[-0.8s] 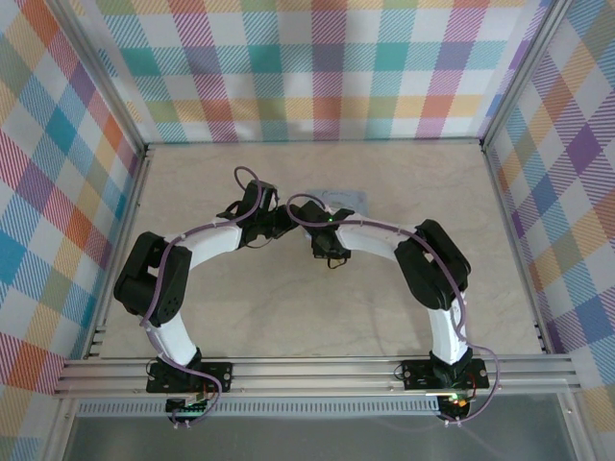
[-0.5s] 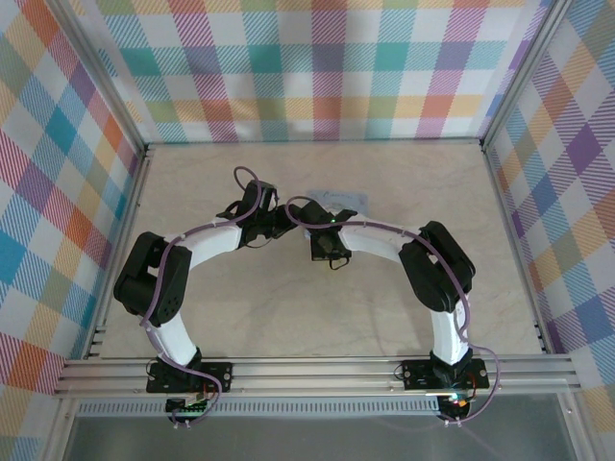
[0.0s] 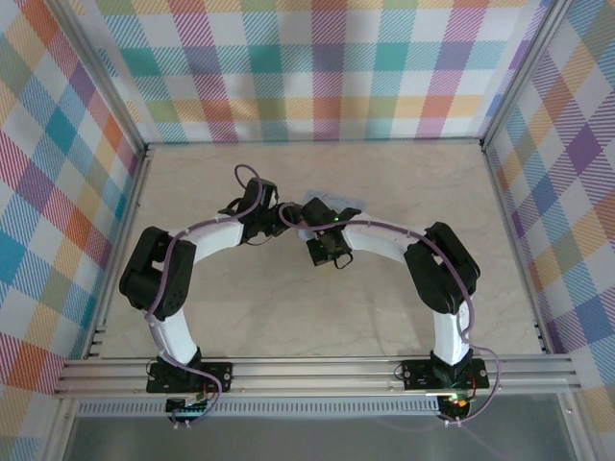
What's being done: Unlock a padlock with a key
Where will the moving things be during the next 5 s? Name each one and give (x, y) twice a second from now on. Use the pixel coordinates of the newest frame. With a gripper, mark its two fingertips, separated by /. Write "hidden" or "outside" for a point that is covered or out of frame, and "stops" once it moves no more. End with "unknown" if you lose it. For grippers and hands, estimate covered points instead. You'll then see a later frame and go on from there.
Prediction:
robot's left gripper: (289, 218)/(300, 213) (291, 213)/(302, 209) (298, 213)/(304, 210) (293, 216)/(301, 211) (278, 213)/(288, 207) (258, 221)/(274, 216) (251, 227)/(268, 221) (249, 228)/(267, 223) (249, 228)/(266, 223) (222, 221)/(254, 212) (174, 227)/(207, 220)
robot's right gripper: (324, 250)/(324, 250) (322, 252)/(323, 251) (315, 247)/(315, 246) (316, 250)/(317, 250) (318, 240)/(318, 240) (361, 225)/(362, 225) (408, 239)/(409, 239) (405, 243)/(407, 243) (394, 237)/(406, 238) (394, 213)/(429, 217) (416, 226)/(452, 228)

